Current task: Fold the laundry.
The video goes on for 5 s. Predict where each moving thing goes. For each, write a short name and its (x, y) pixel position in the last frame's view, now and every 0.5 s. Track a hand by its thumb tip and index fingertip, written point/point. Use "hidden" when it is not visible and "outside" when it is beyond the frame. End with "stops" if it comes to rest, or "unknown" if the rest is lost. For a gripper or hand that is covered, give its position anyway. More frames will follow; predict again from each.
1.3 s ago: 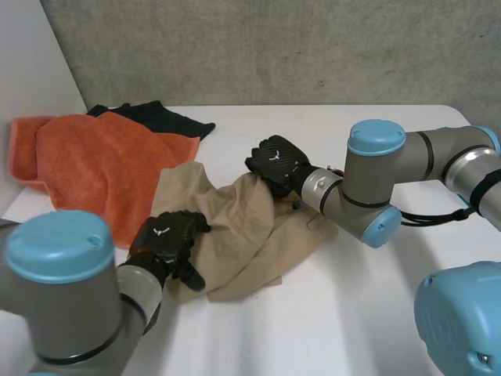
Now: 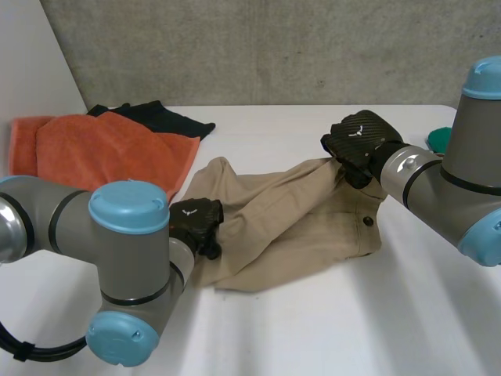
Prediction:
khaki shorts: (282, 223) (271, 149) (264, 110) (282, 208) (276, 230) (276, 230) (275, 230) (273, 222) (271, 229) stops
left robot hand: (214, 254)/(218, 226) outside outside (182, 98)/(186, 77) (188, 132)/(194, 42) (201, 283)/(215, 213) (214, 323)/(225, 279) (197, 258)/(205, 232) (183, 254)/(196, 198) (168, 291)/(182, 217) (179, 315)/(194, 253)
right robot hand: (352, 181)/(333, 157) outside outside (369, 138)/(355, 114) (366, 146)/(346, 76) (371, 249)/(348, 205) (370, 277)/(356, 256) (388, 233)/(381, 221) (389, 266)/(366, 228) (377, 289)/(352, 251) (371, 268)/(359, 249)

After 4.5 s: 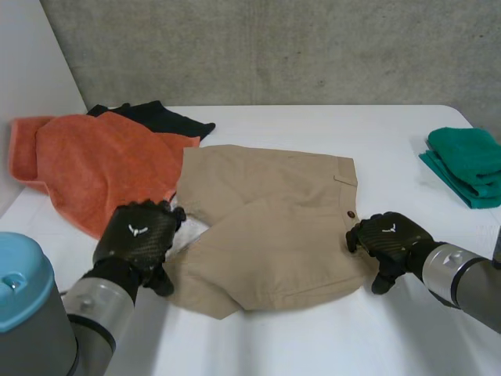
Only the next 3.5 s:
khaki shorts: (271, 229) (271, 229) (277, 229) (285, 229) (293, 229) (296, 230) (292, 153) (286, 38)
left robot hand: (168, 291)/(182, 217) (179, 315)/(194, 253) (186, 295)/(200, 243) (191, 264)/(204, 222) (197, 233)/(208, 201) (204, 230)/(213, 202) (208, 232)/(217, 205) outside
right robot hand: (377, 289)/(352, 251) (371, 268)/(359, 249) (377, 248)/(367, 234) (385, 229)/(375, 216) (394, 211)/(384, 198) (393, 214)/(381, 200) (391, 219)/(378, 204) outside

